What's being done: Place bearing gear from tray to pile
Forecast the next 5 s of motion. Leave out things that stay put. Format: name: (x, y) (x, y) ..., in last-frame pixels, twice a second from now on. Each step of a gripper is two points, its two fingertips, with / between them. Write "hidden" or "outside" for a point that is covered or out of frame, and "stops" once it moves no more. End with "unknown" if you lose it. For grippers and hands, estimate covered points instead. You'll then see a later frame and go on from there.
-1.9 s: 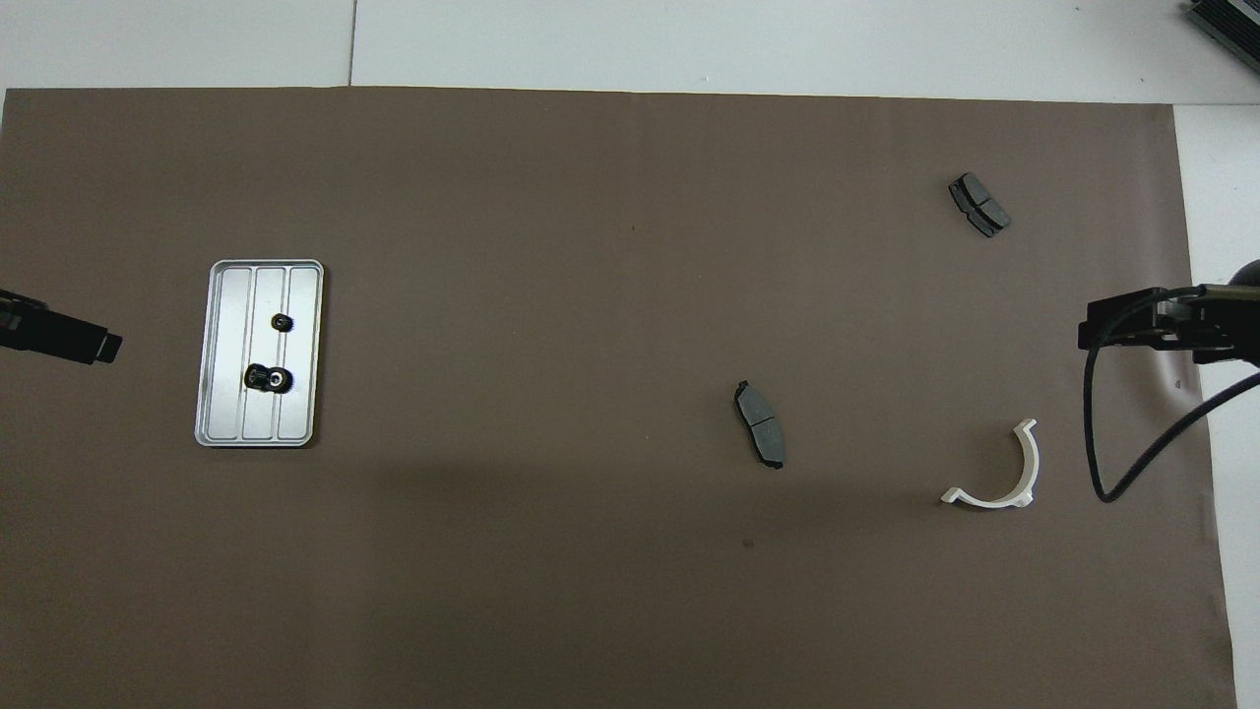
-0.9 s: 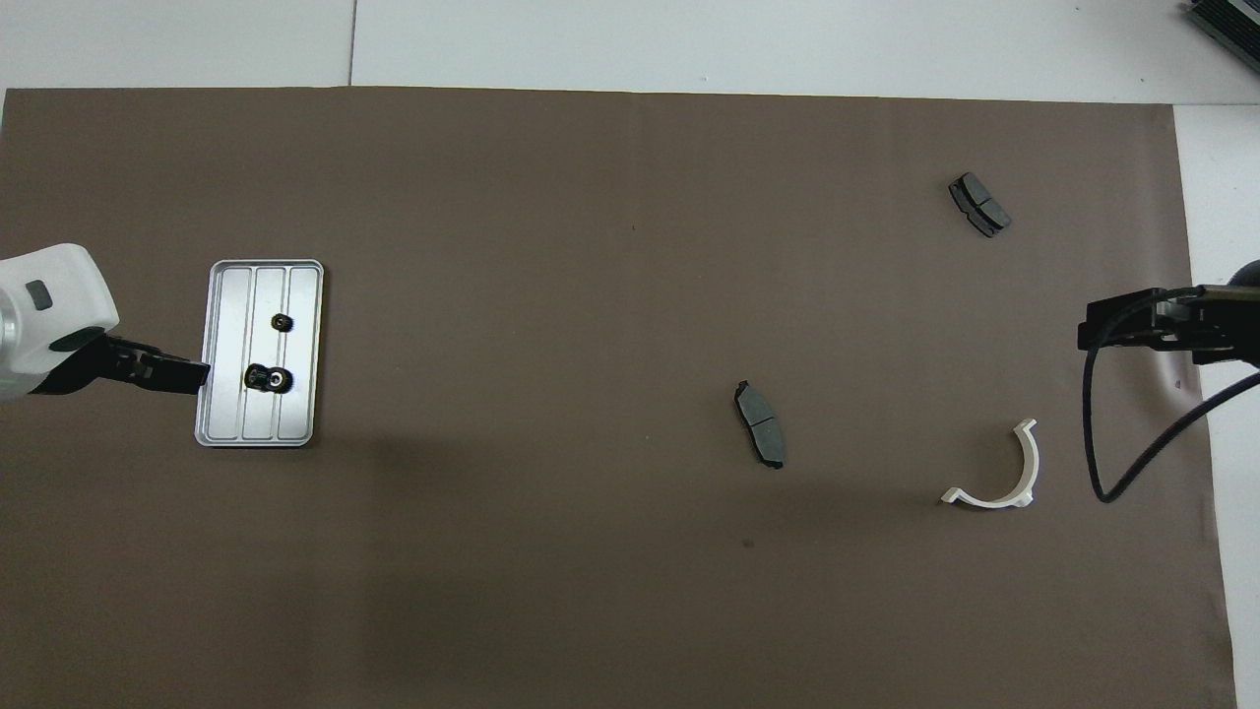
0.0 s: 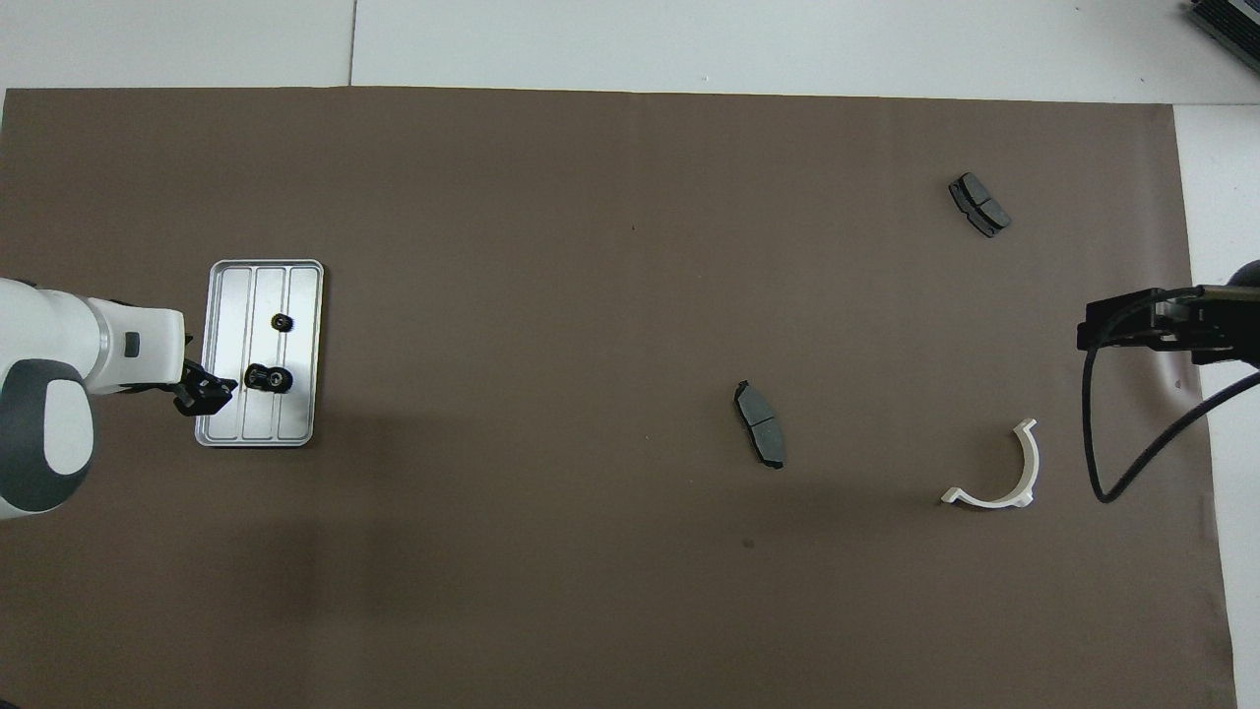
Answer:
black bearing gear: (256, 376) (256, 376) (256, 376) (256, 376) (256, 375) (249, 365) (292, 353) (452, 367) (574, 382) (648, 342) (673, 335)
robot's left gripper: (222, 382)/(179, 338) (241, 385)/(220, 343) (251, 385)/(234, 344) (255, 383)/(242, 347) (254, 379)/(244, 352) (243, 367)/(234, 344) (284, 335)/(267, 314) (451, 356)/(426, 346) (545, 386)/(519, 385) (621, 348)/(596, 352) (645, 341)/(614, 347)
robot's right gripper: (1198, 347)/(1089, 334) (1198, 347)/(1089, 334) (1198, 347)/(1089, 334) (1198, 347)/(1089, 334) (1198, 347)/(1089, 334) (1198, 347)/(1089, 334) (1198, 347)/(1089, 334) (1197, 346)/(1088, 333) (1185, 329)/(1079, 317) (1173, 328)/(1069, 316) (1045, 294)/(956, 283)

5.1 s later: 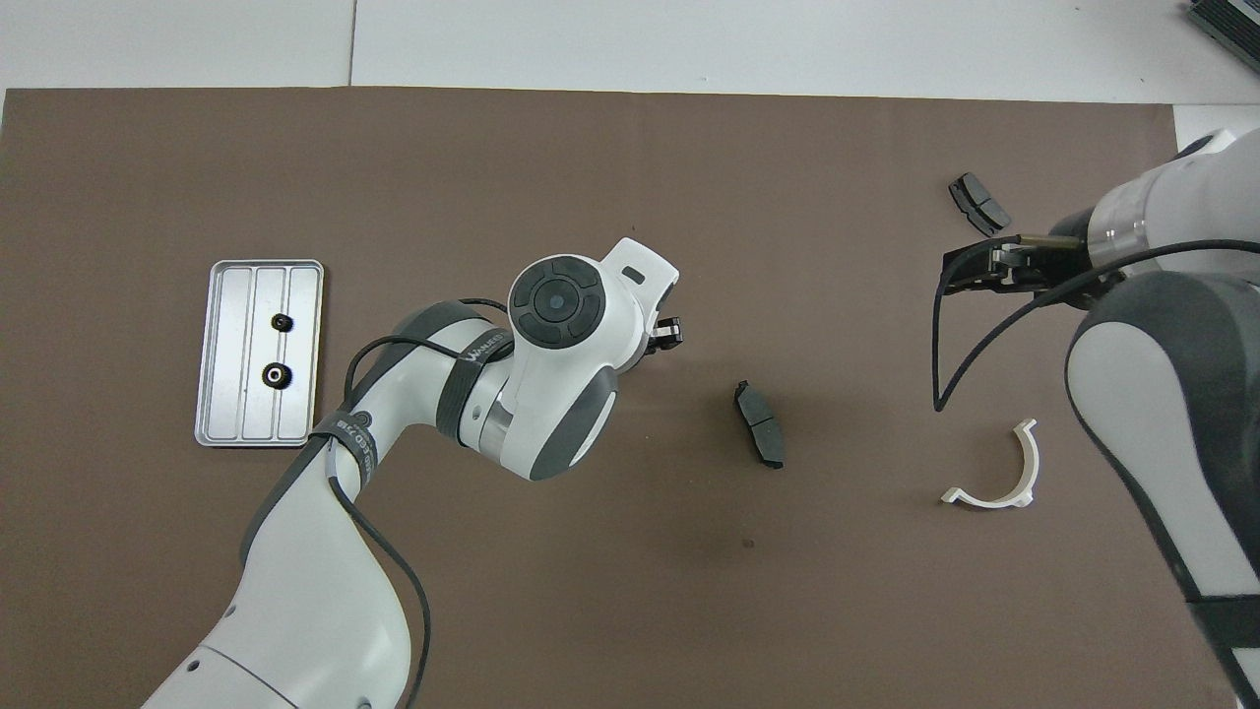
black bearing gear: (675, 335) (638, 347) (622, 353) hidden hidden hidden hidden hidden hidden hidden hidden
small black gear: (281, 321) (281, 321) hidden (281, 321) (281, 321) (282, 321) (293, 327) (293, 321) (377, 306) (534, 338) (631, 373)
robot's left gripper: (649, 339)/(613, 346) (633, 326)/(581, 338) (457, 278)/(405, 284) (314, 300)/(265, 291) (298, 315)/(253, 304) (297, 325)/(260, 317) (294, 325)/(268, 319) (285, 316)/(268, 312) (318, 296)/(300, 295) (515, 346)/(497, 349) (607, 385)/(584, 389)
robot's right gripper: (1033, 291)/(946, 281) (899, 272)/(819, 264) (763, 294)/(688, 287) (673, 333)/(603, 334) (655, 350)/(589, 355) (658, 350)/(595, 354) (645, 353)/(607, 355) (640, 352)/(616, 354) (759, 280)/(731, 281) (929, 261)/(902, 265) (998, 296)/(972, 300)

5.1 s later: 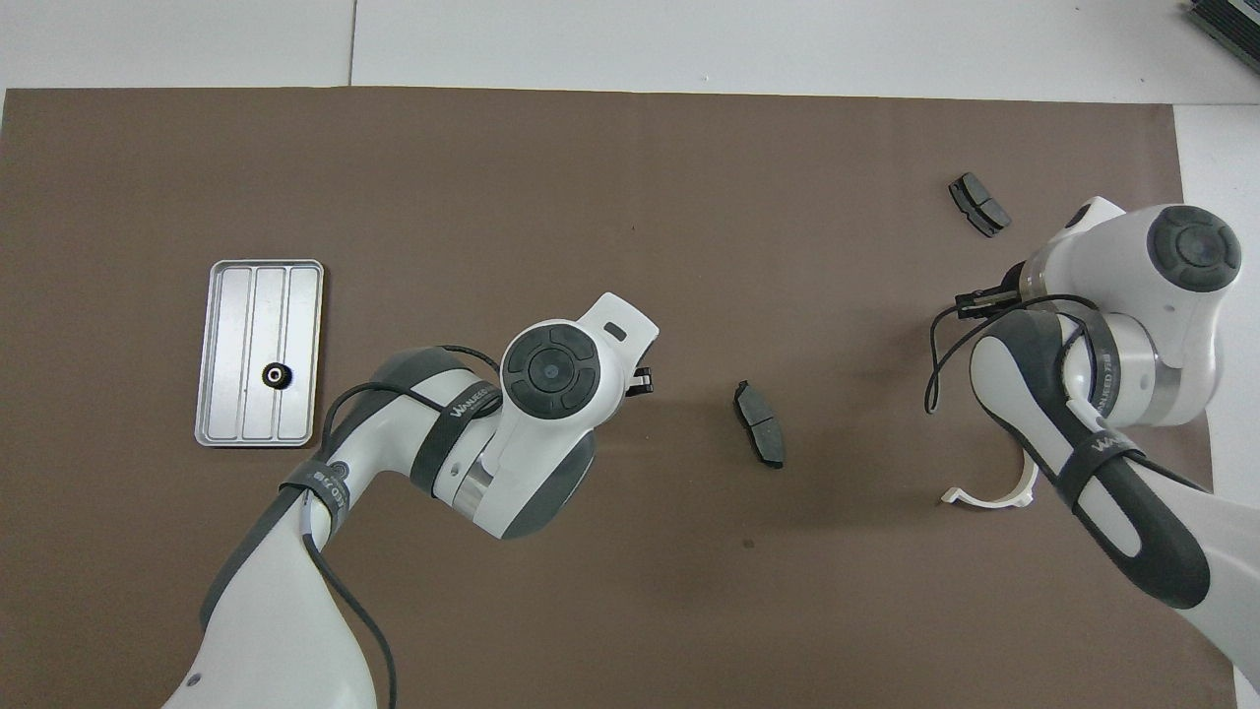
small black gear: (646, 380) (595, 406) (595, 406) (595, 406) (595, 406) hidden hidden hidden hidden hidden hidden
black bearing gear: (278, 374) (278, 374) hidden (278, 374) (278, 374) (279, 374) (281, 374) (278, 353) (303, 306) (359, 298) (451, 304)
robot's left gripper: (611, 382)/(584, 387) (560, 326)/(496, 344) (370, 312)/(301, 316) (290, 354)/(229, 347) (291, 379)/(236, 374) (291, 372)/(244, 368) (292, 368)/(256, 366) (282, 352)/(255, 350) (301, 297)/(273, 299) (361, 298)/(334, 303) (431, 307)/(404, 314)
robot's right gripper: (992, 305)/(967, 308) (991, 310)/(946, 316) (956, 283)/(885, 290) (817, 304)/(740, 306) (674, 364)/(601, 364) (629, 390)/(561, 391) (629, 400)/(562, 402) (625, 412)/(559, 415) (614, 409)/(571, 411) (605, 408)/(588, 408) (636, 377)/(618, 377)

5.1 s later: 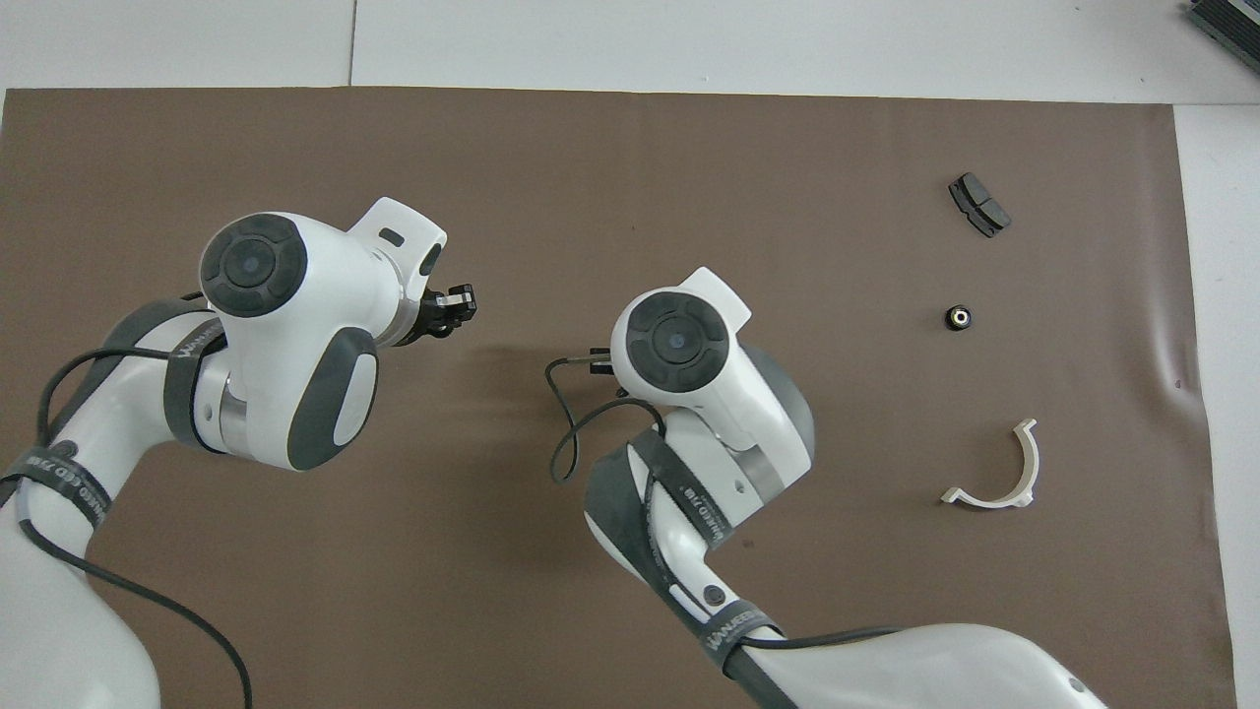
black bearing gear: (463, 305) (599, 335) (625, 364) (610, 374) (610, 374) (610, 374) (610, 374) hidden hidden hidden hidden
robot's left gripper: (447, 311)/(419, 318) (578, 339)/(550, 344) (644, 355)/(590, 361) (535, 250)/(463, 275) (289, 249)/(197, 266) (155, 336)/(42, 342) (174, 320)/(66, 326) (177, 306)/(69, 311) (164, 306)/(56, 314) stops
robot's right gripper: (654, 366)/(636, 366) (845, 279)/(826, 279) (891, 235)/(874, 234) (875, 232)/(855, 231) (882, 222)/(814, 221) (776, 268)/(702, 268) (665, 343)/(592, 345) (641, 382)/(574, 386) (642, 379)/(576, 386) (642, 371)/(576, 379) (633, 370)/(591, 375)

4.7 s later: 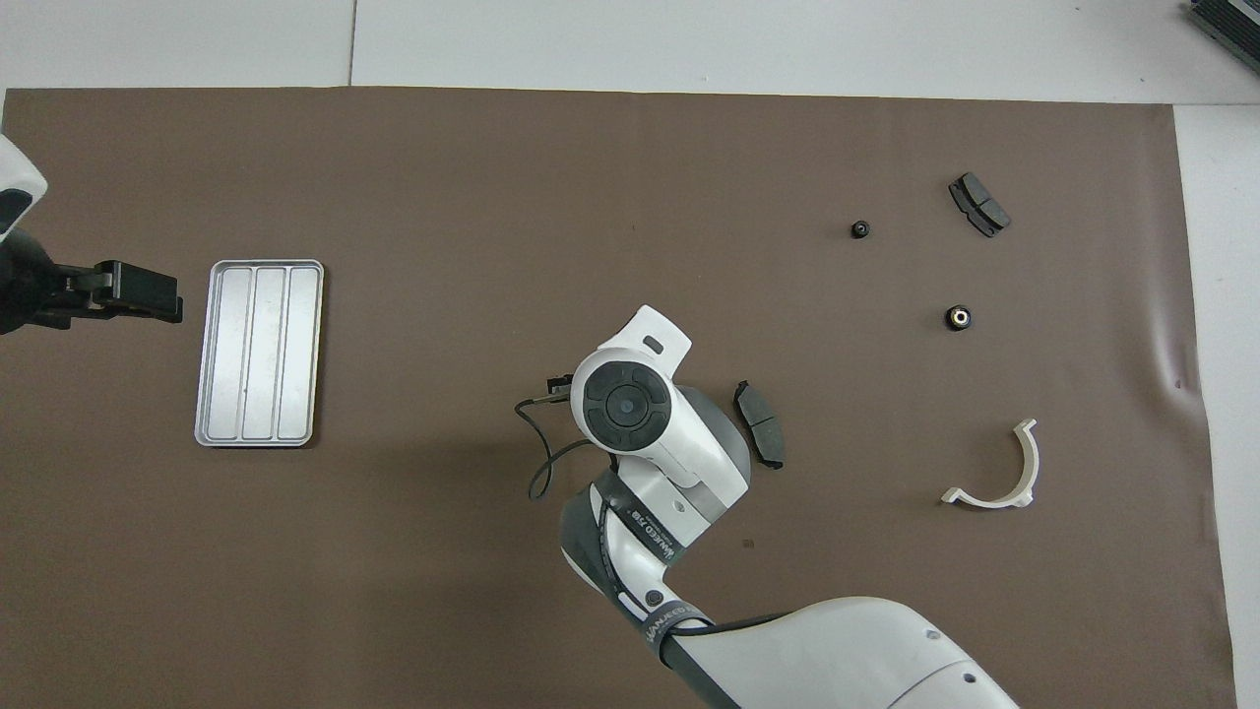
robot's right gripper: (641, 371)/(578, 379) (622, 369)/(597, 373) (649, 341)/(623, 343) (820, 299)/(791, 303) (924, 323)/(897, 329) (926, 347)/(901, 353) (946, 330)/(886, 338) (989, 279)/(912, 279) (1132, 267)/(1038, 257) (1249, 322)/(1141, 313) (1249, 331)/(1140, 323)

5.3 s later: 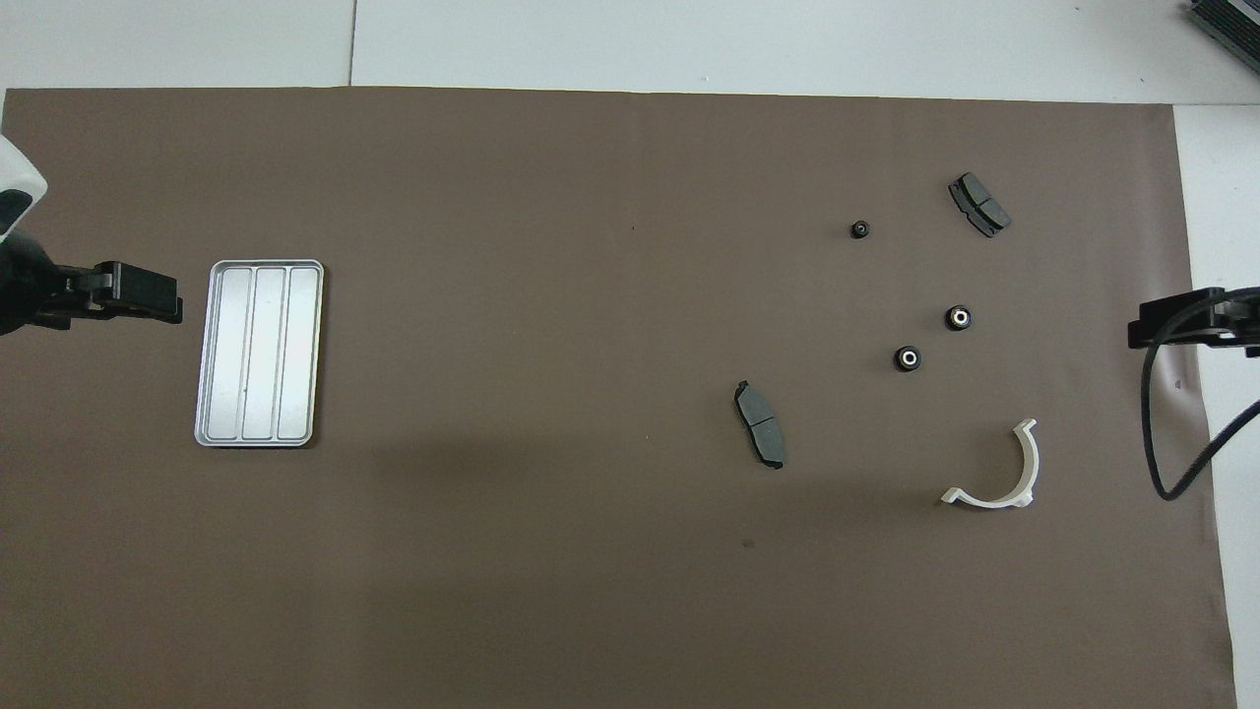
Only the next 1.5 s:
robot's right gripper: (1253, 340)/(1142, 332) (1232, 341)/(1122, 331) (1224, 340)/(1113, 332) (1222, 340)/(1112, 333)

